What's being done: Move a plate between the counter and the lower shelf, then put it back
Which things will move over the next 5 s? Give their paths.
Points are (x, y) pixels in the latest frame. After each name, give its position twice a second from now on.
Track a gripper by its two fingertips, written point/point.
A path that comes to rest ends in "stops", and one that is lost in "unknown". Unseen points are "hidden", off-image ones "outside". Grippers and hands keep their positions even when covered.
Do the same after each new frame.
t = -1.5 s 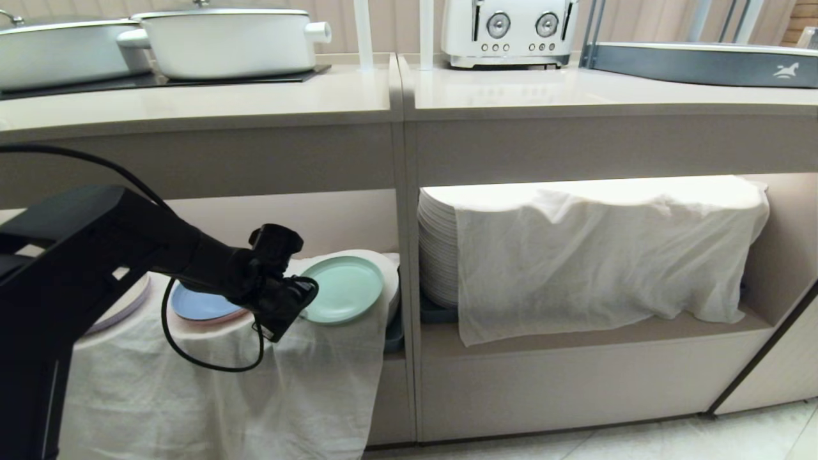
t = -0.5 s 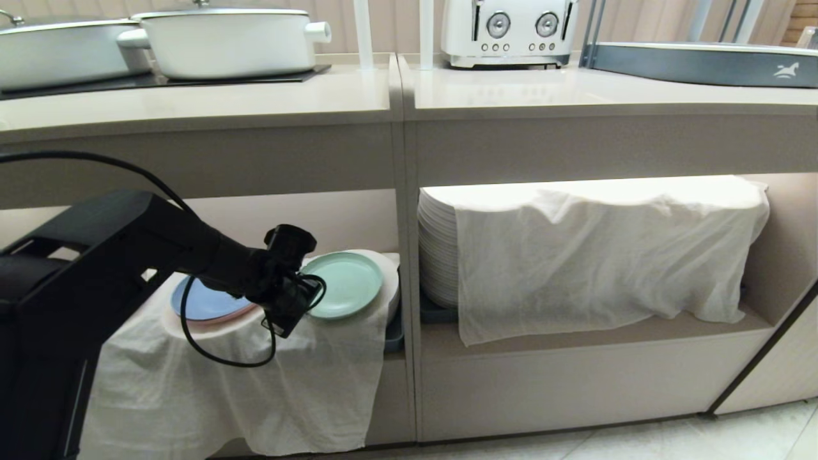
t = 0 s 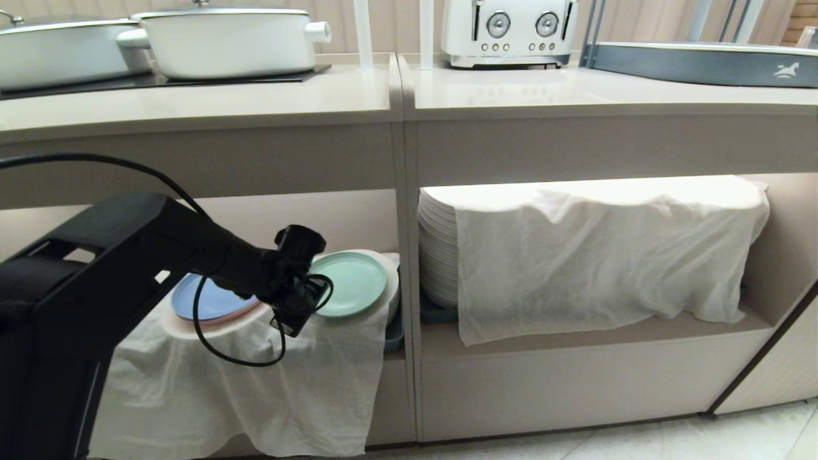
robot's left gripper: (312, 314)/(313, 312) (314, 316)/(315, 313) (314, 316)/(316, 313) (310, 324)/(322, 306) (305, 332)/(327, 298) (300, 338)/(327, 297) (294, 345)/(324, 302) (289, 349)/(321, 303) (281, 364)/(313, 320) (288, 348)/(289, 346) (267, 378)/(268, 377)

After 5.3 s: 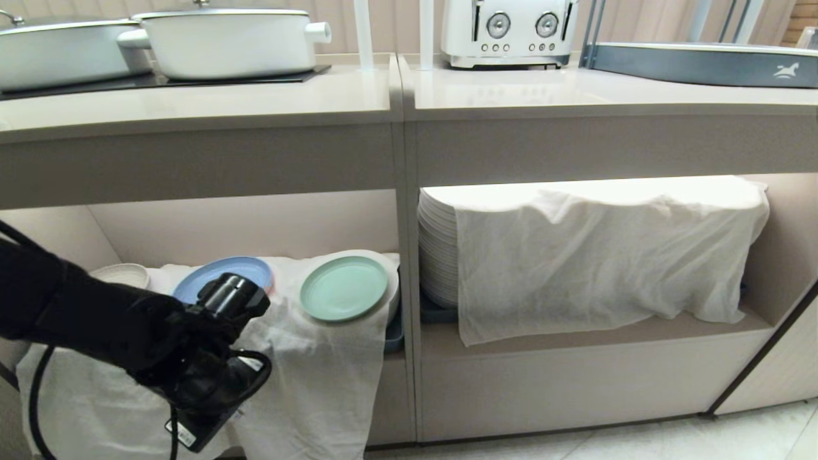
robot's left gripper: (243, 414)/(244, 412) (179, 453)/(181, 451) (88, 411)/(91, 409) (73, 418)/(76, 417) outside outside outside outside outside outside outside

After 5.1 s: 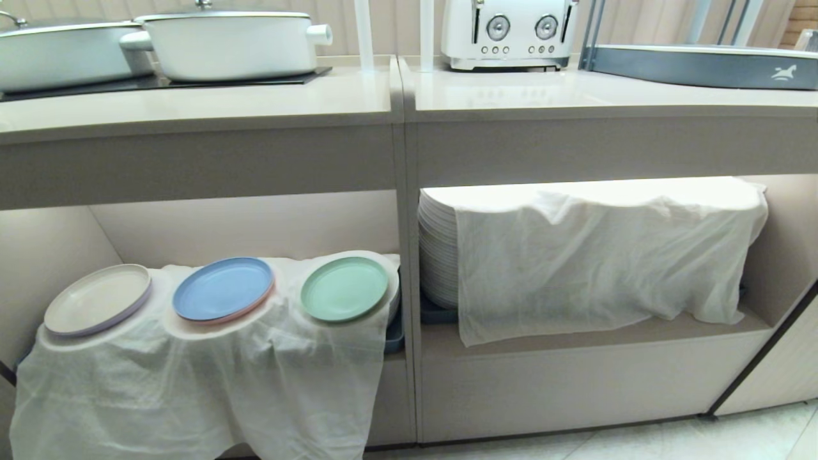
robot's left gripper: outside outside (116, 433)/(119, 433) (206, 389)/(208, 388) (219, 386)/(221, 385) (228, 387)/(230, 386) (255, 367)/(256, 366) (269, 356)/(270, 355) (278, 339)/(279, 338) (270, 336)/(294, 318) (268, 339)/(305, 311)

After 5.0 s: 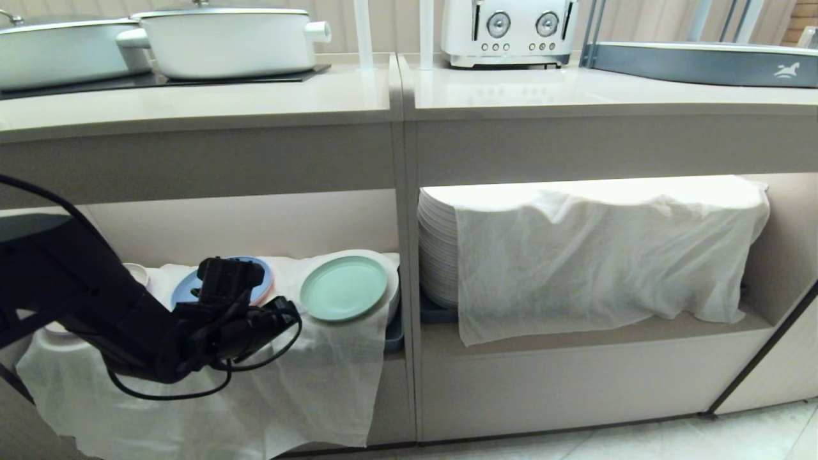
robot's left gripper: (268, 339)/(305, 311) (279, 330)/(320, 301) (287, 320)/(327, 291) (294, 320)/(333, 290) (296, 317)/(335, 288) (297, 319)/(335, 289) (298, 315)/(336, 285) (298, 312)/(336, 283) (306, 305)/(325, 290) (314, 299)/(315, 298) (305, 308)/(307, 307)

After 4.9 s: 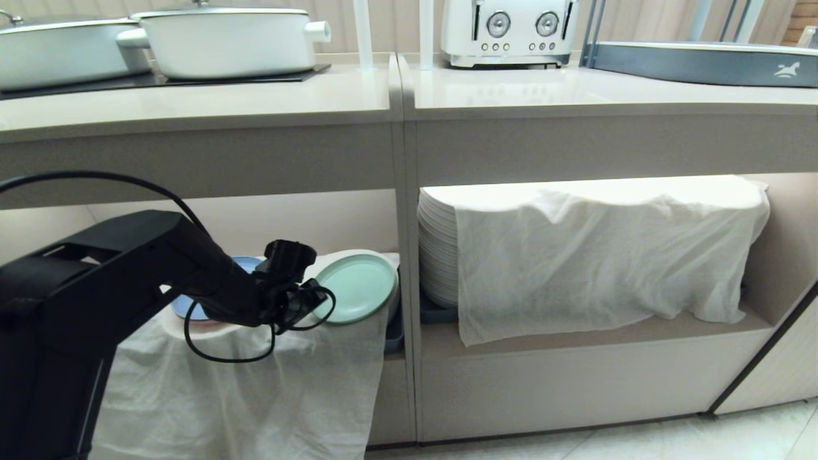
mint green plate: (353, 287) (340, 290) stops
robot's left gripper: (307, 308)/(309, 307) (293, 308)/(295, 306) (287, 317)/(289, 315) (289, 314)/(290, 312) (290, 313)/(292, 311) (294, 314)/(295, 312) (296, 316)/(298, 313) (286, 326)/(307, 300) (282, 333)/(312, 298) (288, 334)/(321, 298) (287, 337)/(321, 299)

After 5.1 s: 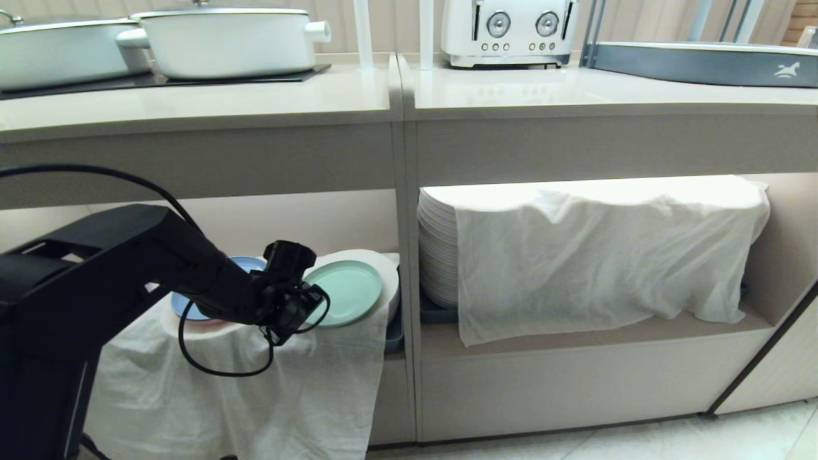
mint green plate: (339, 293) (339, 293) (342, 293) (343, 293) (340, 297) (335, 305) (331, 314) (325, 326) (317, 348) (307, 386) (304, 425)
robot's left gripper: (287, 337)/(322, 299) (288, 336)/(320, 301) (303, 321)/(307, 316) (303, 320)/(305, 318) (300, 322)/(301, 320) (292, 333)/(294, 332) (286, 342)/(287, 340) (275, 358)/(277, 356) (260, 381)/(263, 379) (238, 410)/(241, 408) (226, 452)/(229, 450)

